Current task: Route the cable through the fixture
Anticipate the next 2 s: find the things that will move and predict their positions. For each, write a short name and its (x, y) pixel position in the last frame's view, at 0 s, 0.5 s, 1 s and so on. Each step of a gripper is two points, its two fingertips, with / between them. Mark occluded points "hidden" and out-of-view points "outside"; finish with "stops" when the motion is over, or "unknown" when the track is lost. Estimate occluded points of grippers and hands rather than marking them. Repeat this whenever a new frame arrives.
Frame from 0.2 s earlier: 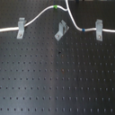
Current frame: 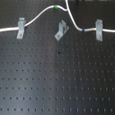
white cable: (69, 11) (68, 15) (66, 18) (63, 18) (60, 17)
robot gripper: outside outside (64, 17)/(67, 16) (60, 17)/(63, 16) (57, 17)/(60, 16)

